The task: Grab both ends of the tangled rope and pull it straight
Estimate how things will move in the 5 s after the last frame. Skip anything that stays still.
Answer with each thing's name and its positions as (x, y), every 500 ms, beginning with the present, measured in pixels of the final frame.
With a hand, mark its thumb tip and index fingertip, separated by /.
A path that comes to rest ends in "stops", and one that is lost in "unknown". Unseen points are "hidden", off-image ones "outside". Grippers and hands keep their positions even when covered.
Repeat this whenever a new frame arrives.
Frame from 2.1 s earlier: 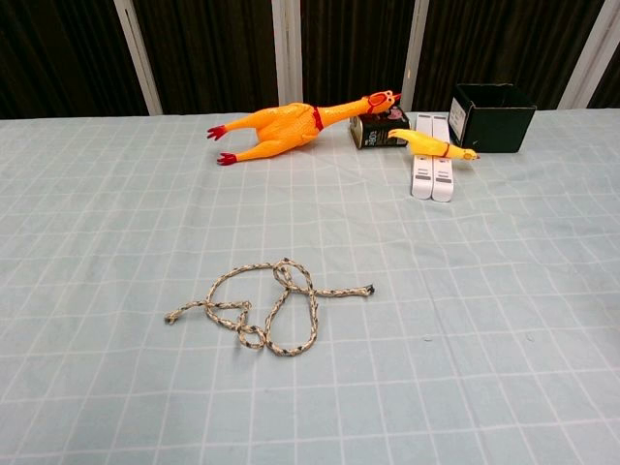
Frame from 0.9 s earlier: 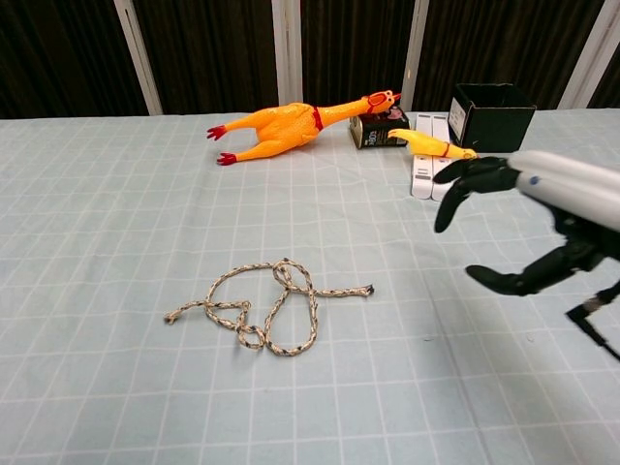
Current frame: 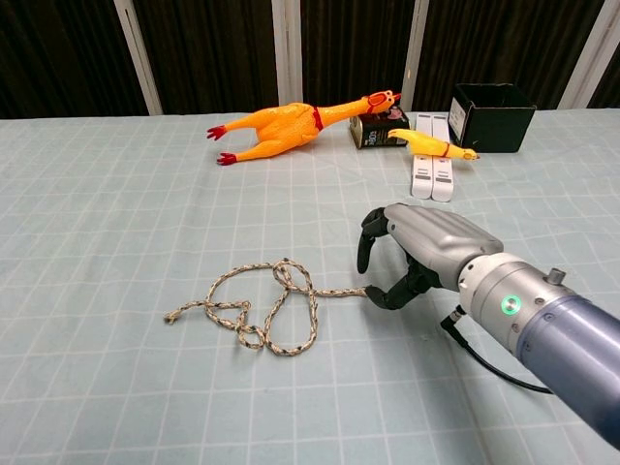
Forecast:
beige speckled braided rope: (268, 304) (268, 304) (268, 304) (268, 305) (268, 305) (268, 306) (269, 305) (273, 303) (278, 302) stops
left robot hand: outside outside outside outside outside outside outside outside (8, 306)/(53, 240) (63, 306)/(96, 254) (143, 306)/(157, 274)
right robot hand: (367, 290)/(361, 271) (354, 294)/(352, 278) (344, 305)/(342, 289) (338, 306)/(337, 294) (337, 304)/(338, 294) (338, 304)/(340, 296) (343, 297)/(345, 290) (354, 285)/(356, 279) (365, 281)/(367, 275) (370, 280)/(372, 273) (373, 279)/(375, 272)

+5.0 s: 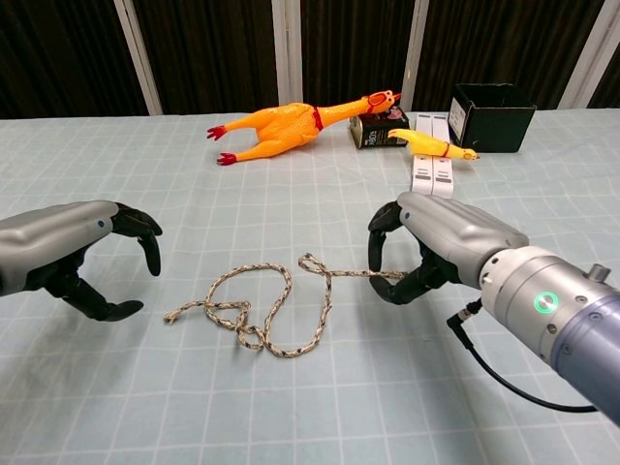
beige speckled braided rope: (281, 301) (283, 301) (285, 301) (285, 302) (285, 303) (284, 303) (283, 302) (279, 300) (277, 282) (281, 259) (287, 240)
left robot hand: (141, 305)/(156, 273) (166, 313)/(173, 289) (178, 316)/(185, 301) (185, 314)/(189, 307) (186, 311)/(190, 306) (181, 303)/(185, 299) (170, 287)/(174, 284) (155, 265)/(160, 264) (113, 225)/(119, 222) outside outside
right robot hand: (373, 279)/(375, 272) (378, 279)/(380, 272) (383, 278)/(385, 271) (383, 281)/(385, 275) (381, 286)/(383, 279) (382, 289)/(384, 283) (387, 294)/(388, 287) (391, 297)/(392, 290) (428, 270)/(430, 262) (493, 237)/(495, 229) (563, 212)/(565, 204)

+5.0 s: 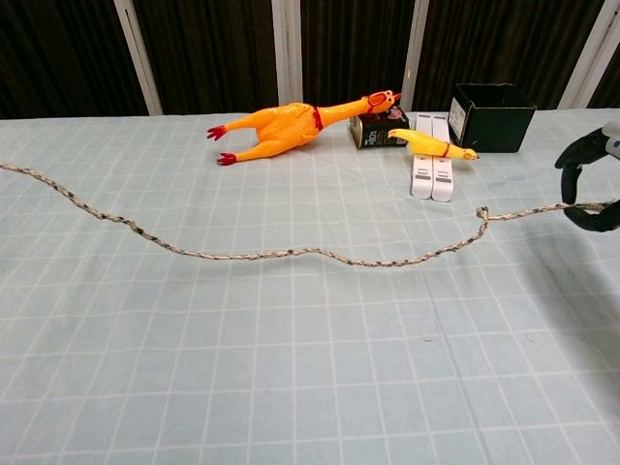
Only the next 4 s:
beige speckled braided rope: (288, 238) (290, 239) (291, 241) (291, 227) (291, 234) (291, 250) (291, 266) (292, 300) (292, 302)
right robot hand: (568, 210)/(570, 202) (606, 227)/(609, 219) (618, 236)/(618, 228) outside outside outside outside (618, 293)/(618, 268) outside

